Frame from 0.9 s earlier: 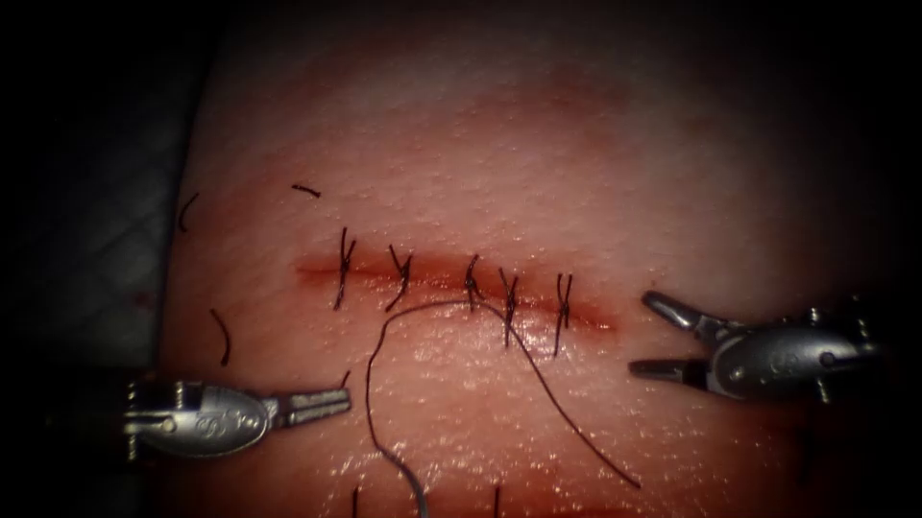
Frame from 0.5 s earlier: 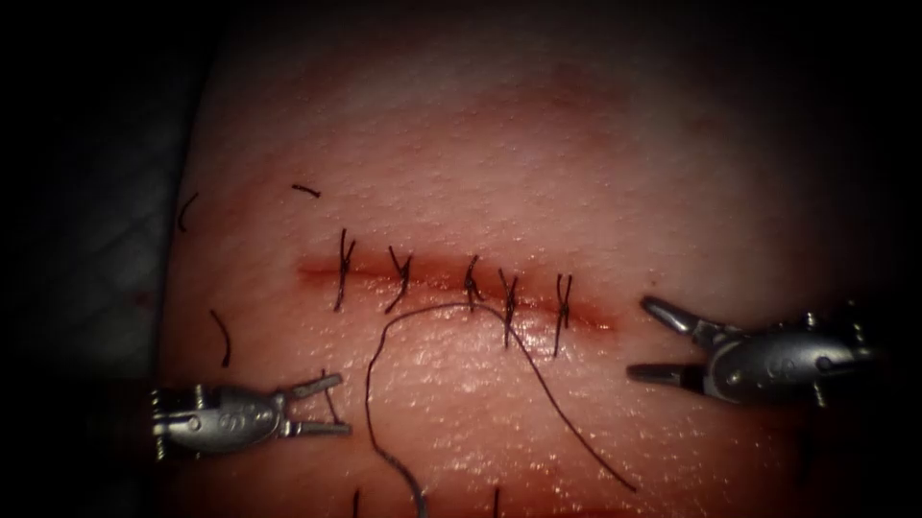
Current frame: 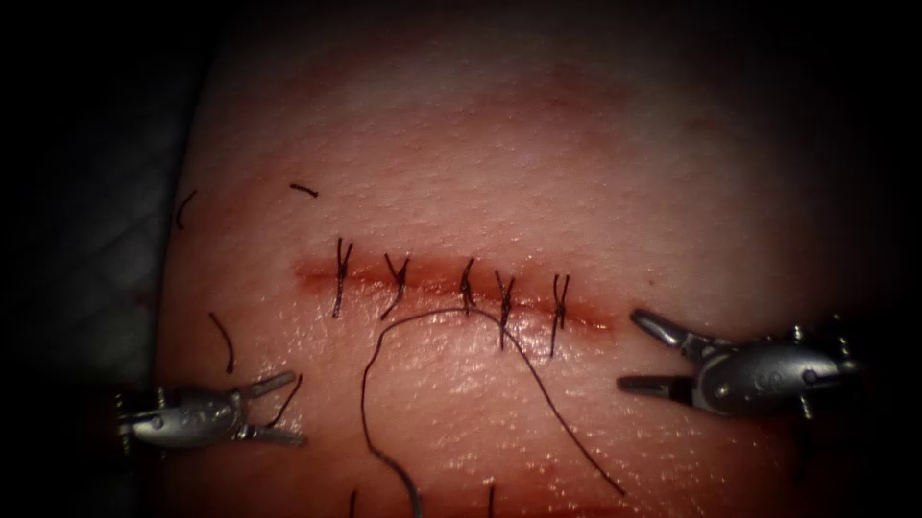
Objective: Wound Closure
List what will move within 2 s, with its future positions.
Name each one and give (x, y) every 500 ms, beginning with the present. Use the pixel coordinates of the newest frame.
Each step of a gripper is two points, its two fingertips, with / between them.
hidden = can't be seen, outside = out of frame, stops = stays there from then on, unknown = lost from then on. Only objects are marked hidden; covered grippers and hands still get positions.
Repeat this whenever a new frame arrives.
left gripper: (294, 374)/(305, 440) (242, 409)/(256, 485) (269, 349)/(281, 423) (296, 289)/(306, 361) (313, 253)/(321, 324)
right gripper: (632, 315)/(618, 383) (628, 308)/(609, 378) (638, 292)/(620, 369) (648, 276)/(632, 360) (654, 266)/(638, 354)

